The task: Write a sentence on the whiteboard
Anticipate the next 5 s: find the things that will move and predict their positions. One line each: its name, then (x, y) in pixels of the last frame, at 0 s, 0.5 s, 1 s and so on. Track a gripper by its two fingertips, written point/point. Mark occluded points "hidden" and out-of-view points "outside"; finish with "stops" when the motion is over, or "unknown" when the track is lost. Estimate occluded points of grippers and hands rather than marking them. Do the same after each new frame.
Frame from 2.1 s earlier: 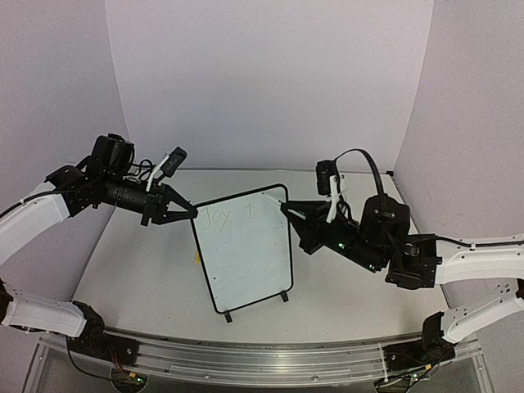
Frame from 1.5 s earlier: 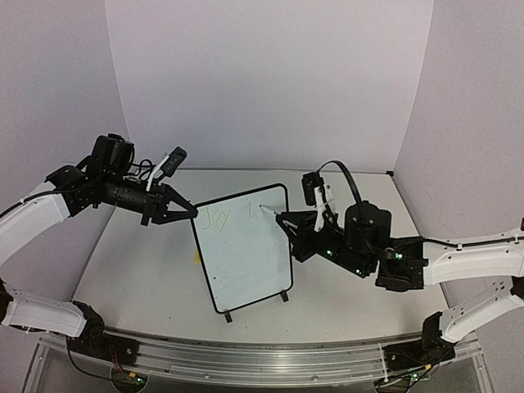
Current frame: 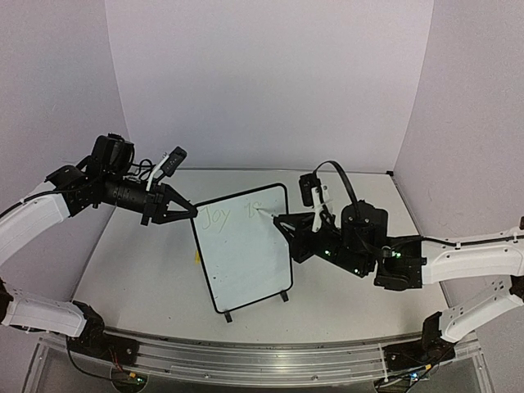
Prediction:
white marker pen: (276, 219) (282, 224) (276, 230) (288, 219) (265, 250) (245, 262) (235, 259) (230, 257) (228, 260) (229, 263) (232, 266)
right gripper: (275, 217)/(273, 222) (280, 222)/(278, 227) (274, 228)/(273, 233) (287, 216)/(285, 221) (263, 248)/(262, 253) (242, 260)/(241, 264) (233, 258)/(232, 262) (228, 256)/(227, 261) (226, 258)/(225, 263) (227, 262)/(227, 267) (231, 263)/(230, 268)

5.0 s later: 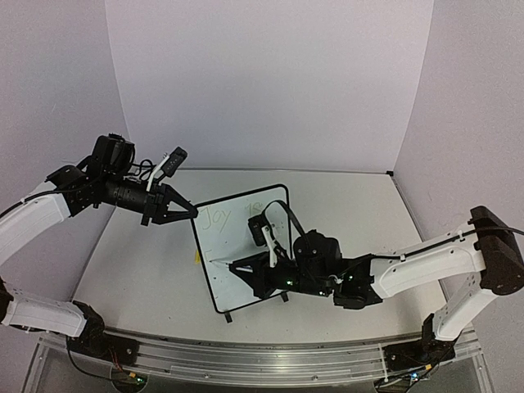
white marker pen: (232, 266) (241, 257) (244, 257) (242, 257) (239, 257) (237, 259) (240, 260) (242, 259) (240, 255) (242, 254) (247, 255)
right gripper: (230, 264)/(229, 269) (239, 255)/(238, 260) (241, 255)/(240, 260) (240, 256)/(239, 260) (237, 255)/(236, 260) (235, 257)/(235, 262) (238, 259)/(237, 264) (240, 257)/(239, 262) (238, 253)/(237, 258) (241, 253)/(239, 257) (246, 253)/(244, 258)

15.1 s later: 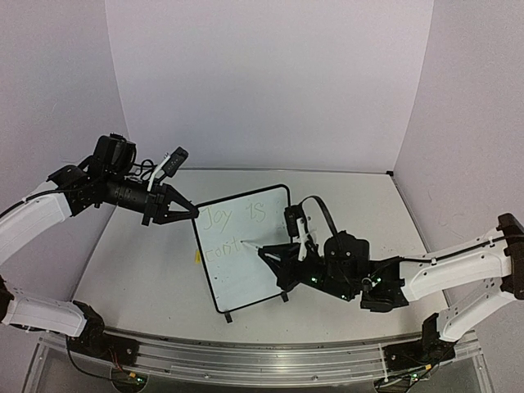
white marker pen: (261, 251) (257, 254) (259, 257) (260, 255) (260, 252) (260, 251) (262, 253) (264, 255) (274, 251) (283, 248) (279, 255)
right gripper: (259, 248)/(258, 253) (256, 251)/(255, 256) (258, 254)/(256, 259) (259, 252)/(258, 257) (259, 250)/(257, 255) (259, 248)/(257, 253) (261, 250)/(259, 255) (263, 253)/(262, 258) (272, 249)/(271, 254) (280, 246)/(280, 251) (276, 252)/(275, 257)

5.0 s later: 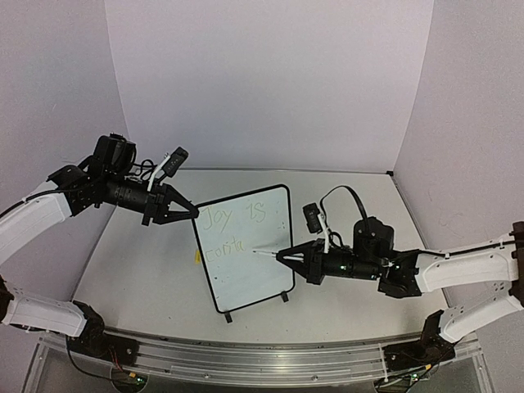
white marker pen: (279, 255) (274, 249) (271, 244) (270, 249) (273, 245) (277, 253) (272, 265) (277, 249) (280, 243) (281, 245) (282, 247)
right gripper: (277, 253)/(276, 258) (271, 247)/(271, 252) (269, 242)/(268, 247) (268, 247)/(267, 252) (271, 242)/(270, 247) (274, 251)/(273, 255) (269, 263)/(269, 268) (275, 246)/(274, 251) (278, 240)/(276, 245) (279, 243)/(277, 248) (279, 245)/(278, 250)

